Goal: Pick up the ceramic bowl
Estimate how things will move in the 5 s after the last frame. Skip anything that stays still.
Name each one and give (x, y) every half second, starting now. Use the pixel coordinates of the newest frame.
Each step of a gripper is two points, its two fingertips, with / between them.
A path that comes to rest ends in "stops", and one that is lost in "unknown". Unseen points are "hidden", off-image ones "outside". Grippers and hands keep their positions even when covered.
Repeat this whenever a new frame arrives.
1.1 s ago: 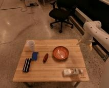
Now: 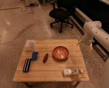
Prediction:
robot's right gripper: (88, 51)/(76, 46) (88, 51)/(76, 46) (86, 51)/(75, 46) (85, 51)/(73, 46) (82, 51)/(71, 46) (77, 51)/(67, 47) (74, 52)/(64, 49) (72, 53)/(61, 50) (70, 55)/(60, 52) (68, 56)/(62, 54) (66, 55)/(63, 54)

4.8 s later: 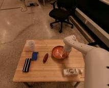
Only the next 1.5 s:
red ceramic bowl: (60, 53) (60, 52) (59, 51) (59, 50)
robot's right gripper: (66, 55)/(62, 54) (65, 54)/(64, 54) (65, 53)/(64, 52) (66, 50)/(64, 50)

